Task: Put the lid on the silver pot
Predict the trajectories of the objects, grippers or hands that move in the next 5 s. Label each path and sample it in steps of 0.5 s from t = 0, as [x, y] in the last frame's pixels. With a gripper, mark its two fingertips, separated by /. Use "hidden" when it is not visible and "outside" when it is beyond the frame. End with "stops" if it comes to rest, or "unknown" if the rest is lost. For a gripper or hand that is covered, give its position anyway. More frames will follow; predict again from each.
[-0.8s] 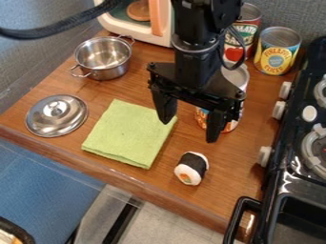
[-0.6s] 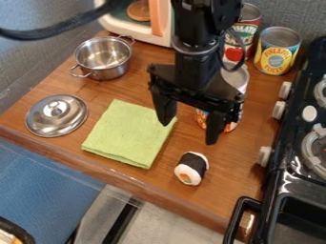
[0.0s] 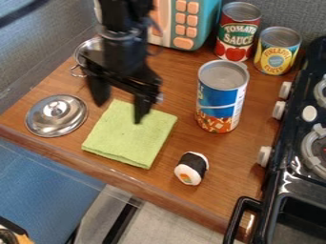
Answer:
silver lid: [57, 116] [57, 116] [57, 116] [57, 116] [56, 116] [55, 117] [54, 118] [73, 80] [91, 56] [103, 49] [110, 47]
black robot gripper: [99, 105]/[138, 123] [55, 104]/[91, 118] [26, 104]/[61, 116] [24, 105]/[58, 116] [28, 103]/[59, 113] [36, 107]/[58, 114] [43, 111]/[57, 115] [62, 70]/[75, 74] [80, 48]/[94, 50] [94, 41]/[106, 43] [101, 40]/[113, 42]

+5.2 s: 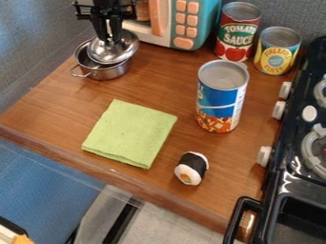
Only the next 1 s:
silver lid: [113, 47] [110, 52] [106, 55]
black robot gripper: [103, 40]/[116, 42] [101, 46]/[114, 48] [98, 49]/[112, 51]

